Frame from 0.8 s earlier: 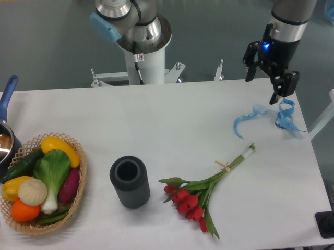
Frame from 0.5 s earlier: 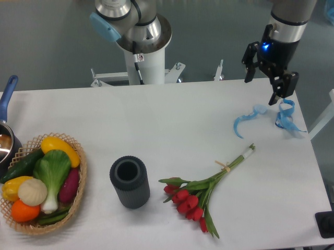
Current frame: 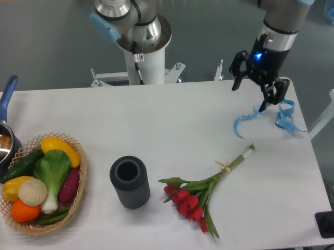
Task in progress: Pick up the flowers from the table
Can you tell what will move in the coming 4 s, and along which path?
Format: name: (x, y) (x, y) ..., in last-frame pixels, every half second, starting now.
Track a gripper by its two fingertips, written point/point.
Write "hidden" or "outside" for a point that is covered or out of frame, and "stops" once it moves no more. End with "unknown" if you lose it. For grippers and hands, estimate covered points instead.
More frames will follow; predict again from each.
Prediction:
gripper: (262, 108)/(238, 89) (244, 131)/(218, 112) (234, 166)/(209, 147) (222, 177)/(201, 158) (221, 187)/(199, 168) (218, 193)/(197, 173) (214, 195)/(194, 176) (207, 192)/(198, 183) (223, 193)/(218, 189)

